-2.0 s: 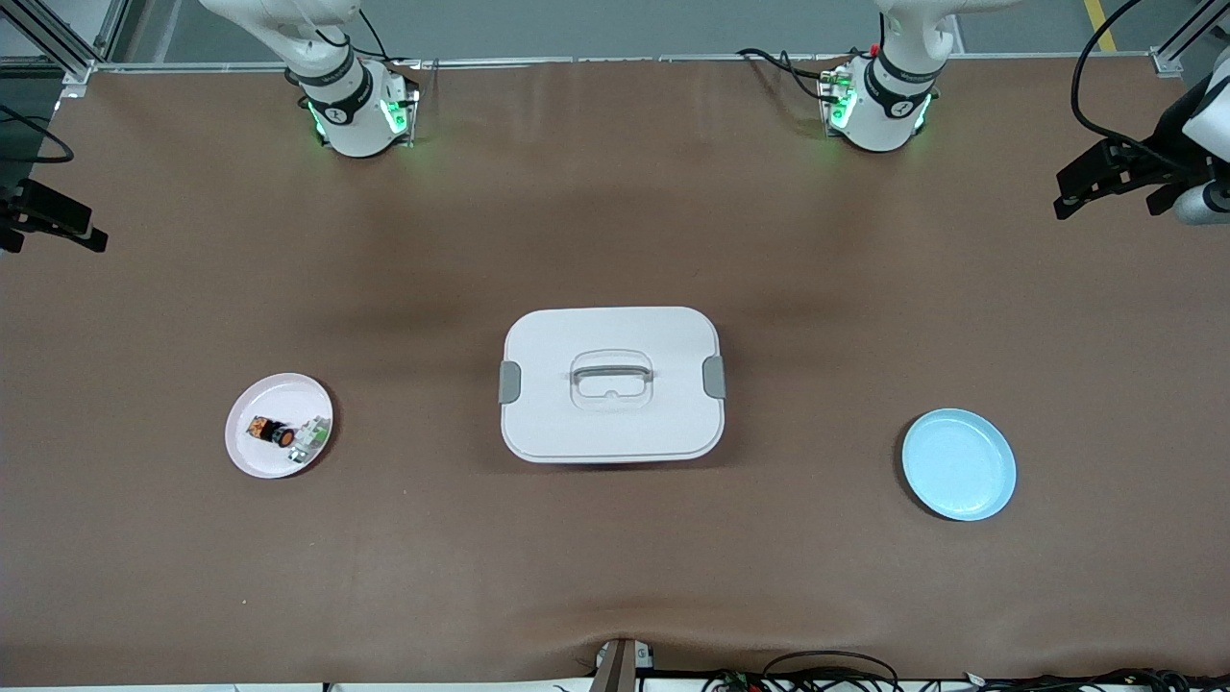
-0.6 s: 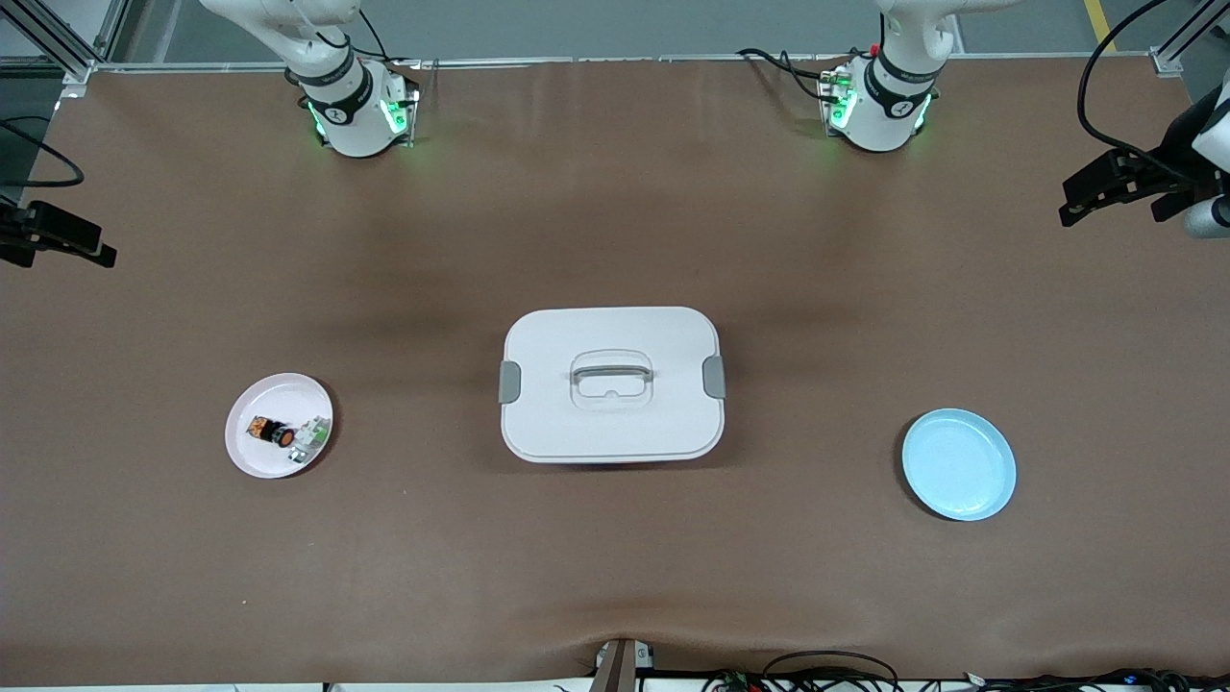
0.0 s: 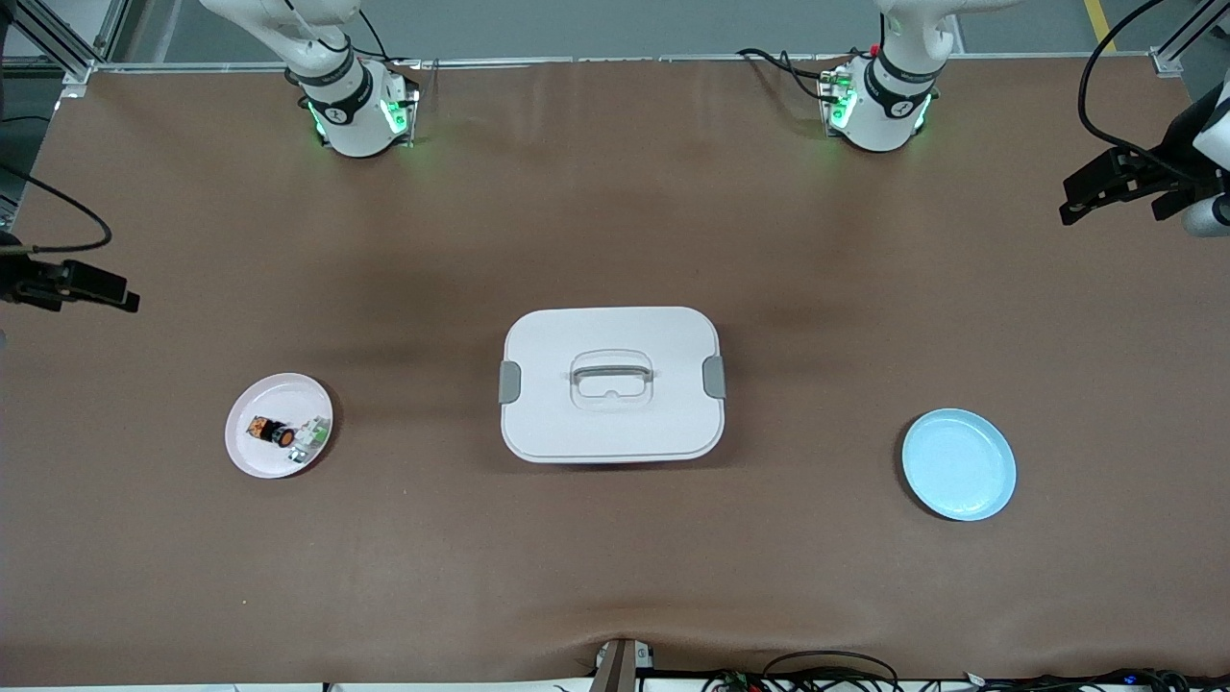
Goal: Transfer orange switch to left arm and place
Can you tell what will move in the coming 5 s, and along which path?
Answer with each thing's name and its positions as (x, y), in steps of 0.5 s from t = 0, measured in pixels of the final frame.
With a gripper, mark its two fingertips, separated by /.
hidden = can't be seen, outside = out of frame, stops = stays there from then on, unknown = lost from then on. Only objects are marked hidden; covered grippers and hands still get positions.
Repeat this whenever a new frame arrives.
orange and black switch: (271, 431) (271, 431) (271, 431) (271, 431) (271, 431) (271, 431) (271, 431) (271, 431) (271, 431) (273, 426) (275, 406)
robot's right gripper: (62, 302)/(134, 303) (68, 341)/(137, 343) (109, 361)/(167, 370) (159, 383)/(209, 396) (207, 402)/(251, 420) (237, 418)/(279, 436) (237, 425)/(278, 443) (240, 426)/(281, 444) (248, 427)/(282, 442) (253, 425)/(284, 438) (260, 395)/(287, 417)

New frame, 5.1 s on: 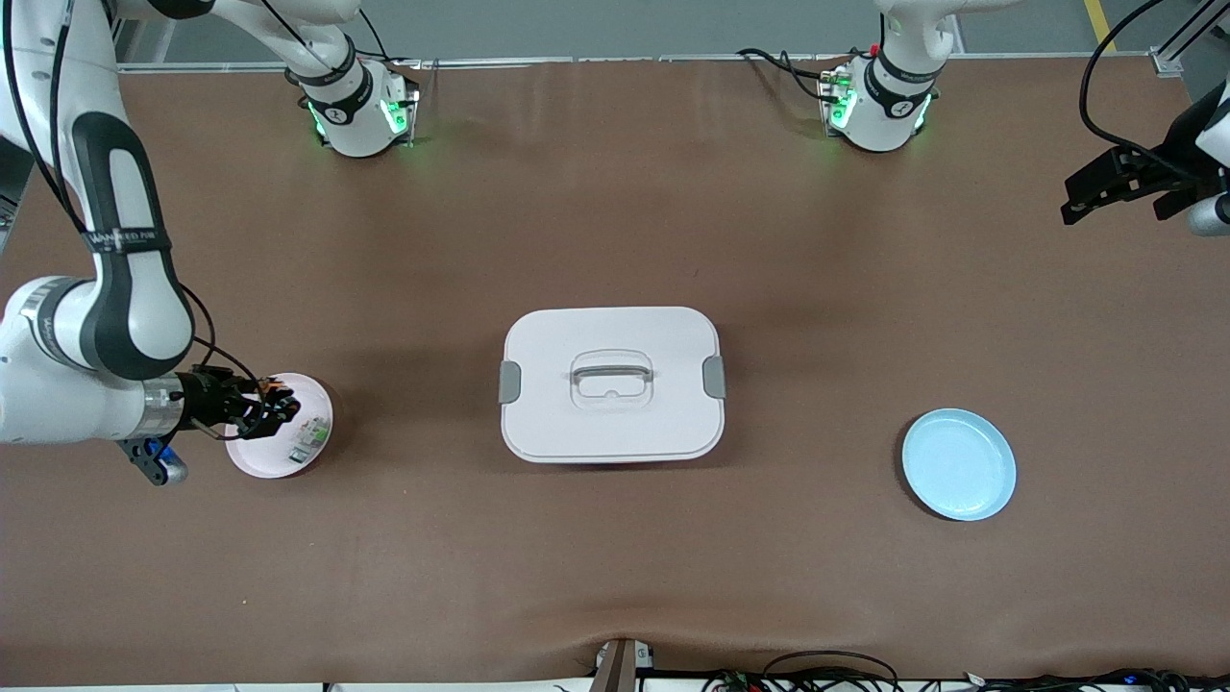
orange and black switch: (275, 400) (370, 368) (480, 347) (573, 328) (655, 311) (673, 305) (691, 300) (700, 296) (700, 297) (702, 303) (706, 308)
robot's left gripper: (1067, 218)/(1152, 213) (1067, 218)/(1152, 214) (1055, 217)/(1137, 215) (979, 230)/(1048, 241) (886, 242)/(944, 260) (804, 274)/(852, 295) (719, 302)/(768, 321) (702, 302)/(746, 319) (691, 296)/(720, 307) stops
robot's right gripper: (265, 387)/(291, 413) (365, 356)/(385, 395) (476, 329)/(489, 373) (577, 321)/(585, 369) (661, 292)/(665, 343) (695, 282)/(697, 333) stops

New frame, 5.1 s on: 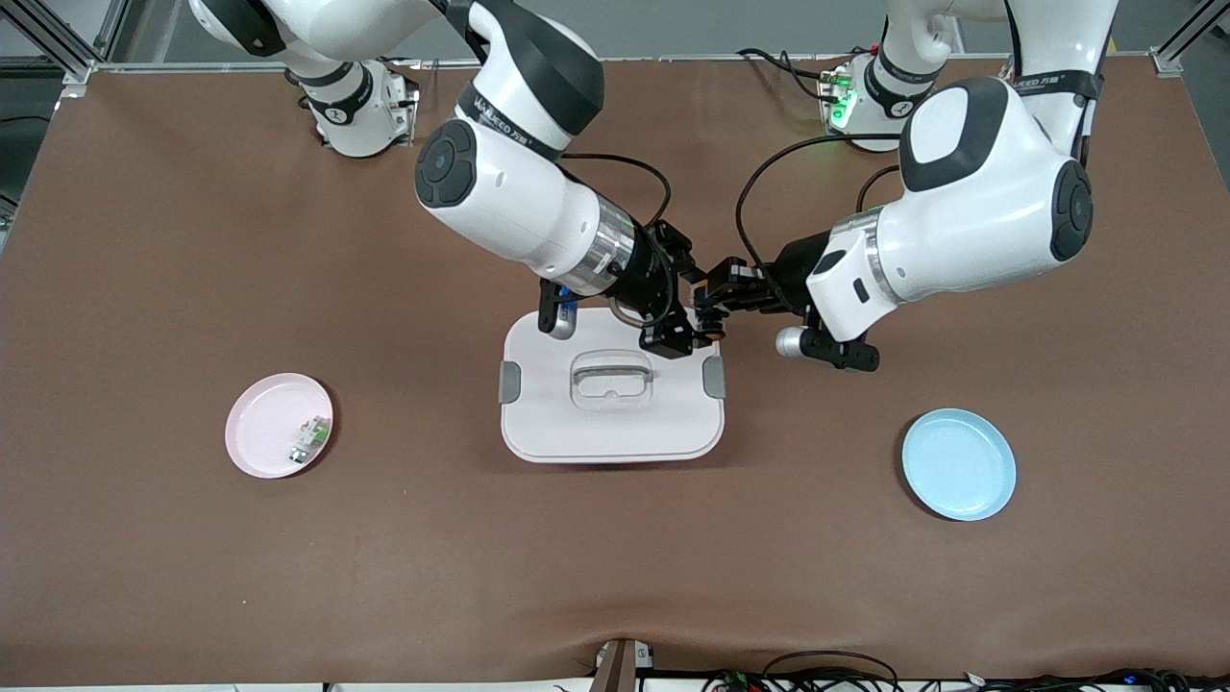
orange and black switch: (707, 309) (737, 334) (776, 355) (846, 385) (908, 398) (956, 406) (984, 424) (990, 446) (979, 460) (970, 465) (966, 467)
robot's left gripper: (697, 298)/(716, 304) (713, 306)/(733, 311) (759, 336)/(780, 341) (836, 368)/(857, 376) (908, 380)/(927, 391) (954, 385)/(971, 400) (987, 413)/(1000, 431) (997, 434)/(1003, 455) (989, 456)/(992, 476) (978, 460)/(981, 479) (974, 462)/(975, 481)
robot's right gripper: (705, 285)/(706, 342) (700, 284)/(701, 353) (588, 278)/(630, 327) (424, 291)/(491, 308) (294, 310)/(360, 331) (229, 292)/(301, 302) (116, 315)/(197, 309) (81, 293)/(161, 292) (121, 292)/(196, 293) (104, 267)/(179, 272) (82, 266)/(155, 276)

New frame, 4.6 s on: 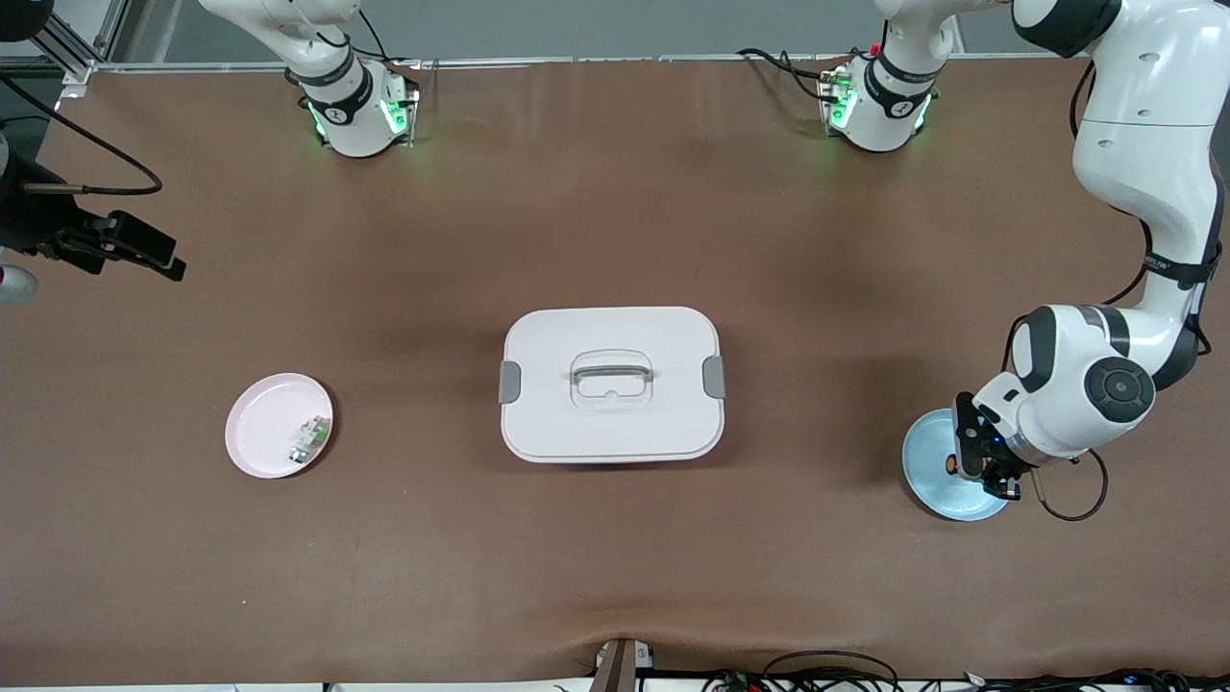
robot's left gripper: (978, 461)/(980, 480) (973, 461)/(975, 480) (974, 451)/(978, 491) (989, 453)/(996, 506) (1012, 434)/(1031, 493) (996, 411)/(1033, 469) (966, 375)/(1025, 418) (945, 357)/(1016, 370) (947, 354)/(1019, 347) (1013, 340)/(1088, 332) (1022, 289)/(1106, 280)
robot's right gripper: (105, 267)/(180, 273) (81, 267)/(154, 276) (81, 253)/(154, 262) (59, 256)/(133, 266) (63, 253)/(139, 262) (51, 255)/(131, 259) (55, 256)/(137, 259) (55, 257)/(137, 261) (43, 256)/(123, 261) (42, 252)/(121, 257) (51, 248)/(126, 253)

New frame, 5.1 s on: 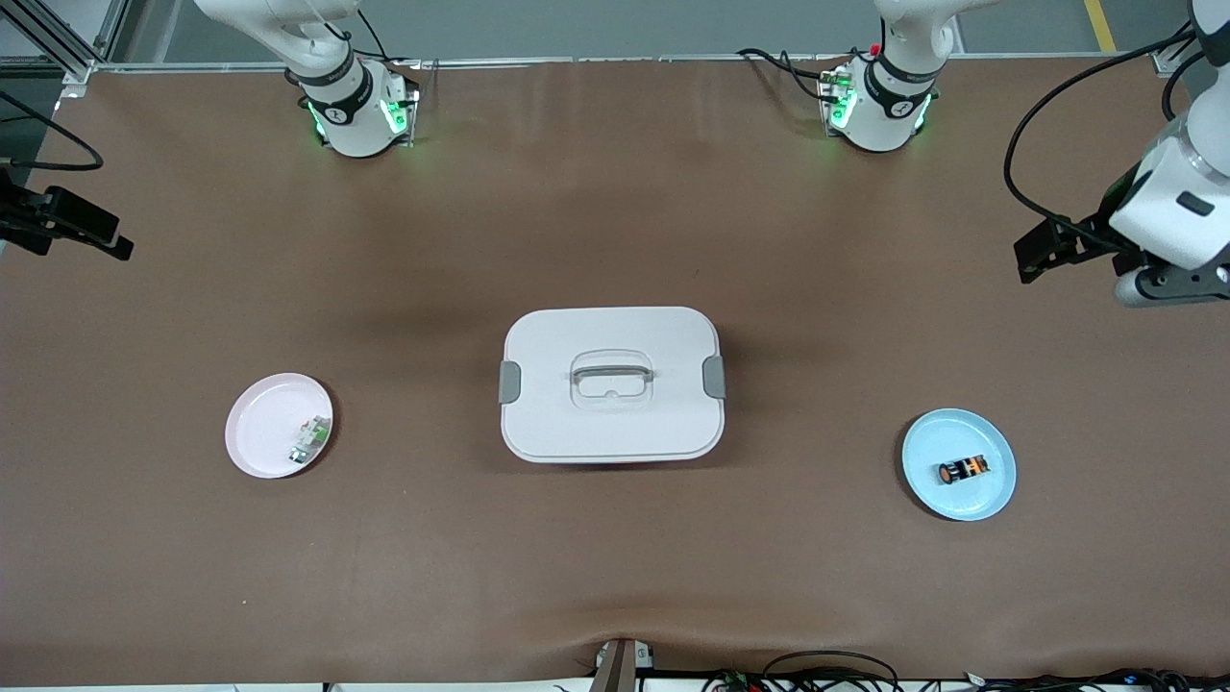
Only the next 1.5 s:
robot's left gripper: (1025, 277)/(1111, 270) (1046, 245)/(1136, 242) (1069, 228)/(1153, 223) (1049, 202)/(1132, 201)

